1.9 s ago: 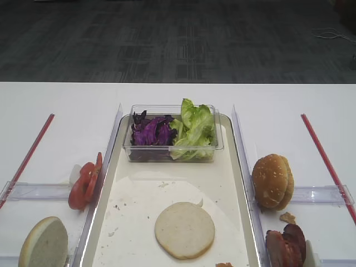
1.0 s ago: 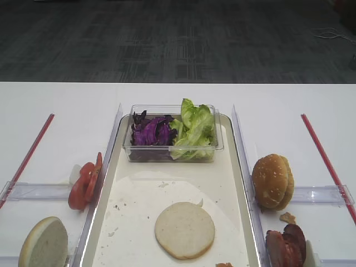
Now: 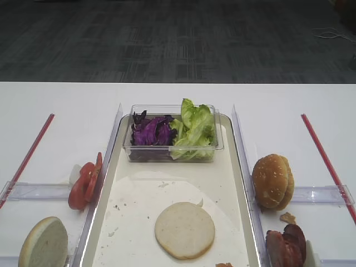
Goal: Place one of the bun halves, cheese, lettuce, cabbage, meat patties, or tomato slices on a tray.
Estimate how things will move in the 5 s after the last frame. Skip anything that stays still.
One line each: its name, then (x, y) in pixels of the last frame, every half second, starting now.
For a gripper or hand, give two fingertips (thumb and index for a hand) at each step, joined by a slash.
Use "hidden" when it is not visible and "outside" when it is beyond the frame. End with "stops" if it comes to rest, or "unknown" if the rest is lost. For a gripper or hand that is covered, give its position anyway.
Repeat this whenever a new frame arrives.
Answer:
bystander's hand: outside outside outside outside (319, 30)/(317, 38) (329, 36)/(325, 43) outside outside outside outside outside
robot's right gripper: outside outside outside outside outside outside (346, 130)/outside (328, 114)/(354, 114) (315, 103)/(339, 104) (308, 96)/(331, 96) (276, 100)/(298, 99)

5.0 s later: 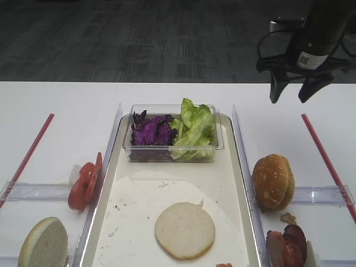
green lettuce leaf: (195, 130) (195, 130) (195, 130) (195, 130) (195, 130) (195, 131) (194, 132) (193, 129) (192, 123) (191, 119) (204, 145)
robot's right gripper: (276, 100)/(298, 99) (235, 109)/(257, 107) (210, 113)/(233, 114) (191, 123)/(213, 123) (189, 120)/(209, 119) (192, 130)/(210, 129) (196, 130)/(205, 130) (198, 126)/(200, 125) (194, 107)/(196, 107) (198, 110)/(200, 110) (209, 134)/(211, 134)

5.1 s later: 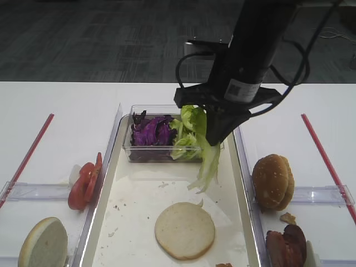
green lettuce leaf: (206, 149) (194, 189) (185, 218) (183, 232) (185, 230) (186, 233) (184, 231) (182, 229) stops
robot's right gripper: (209, 141)/(212, 141) (189, 190)/(192, 189) (187, 208)/(189, 207) (183, 222)/(185, 221) (187, 216)/(189, 215) (188, 220)/(190, 219) (180, 224)/(196, 218) (177, 229)/(203, 219) (173, 222)/(199, 212) (168, 181)/(194, 172) (166, 152)/(193, 146)

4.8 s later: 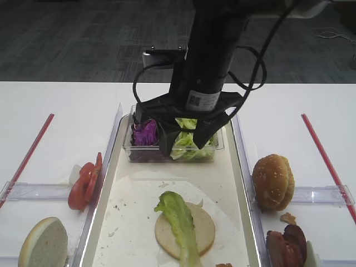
robot's right gripper: (166, 152)/(192, 146) (187, 137)/(212, 134) (227, 120)/(252, 119) (279, 107)/(304, 107) (316, 103)/(343, 104) (321, 104)/(347, 105) (338, 120)/outside outside outside outside outside

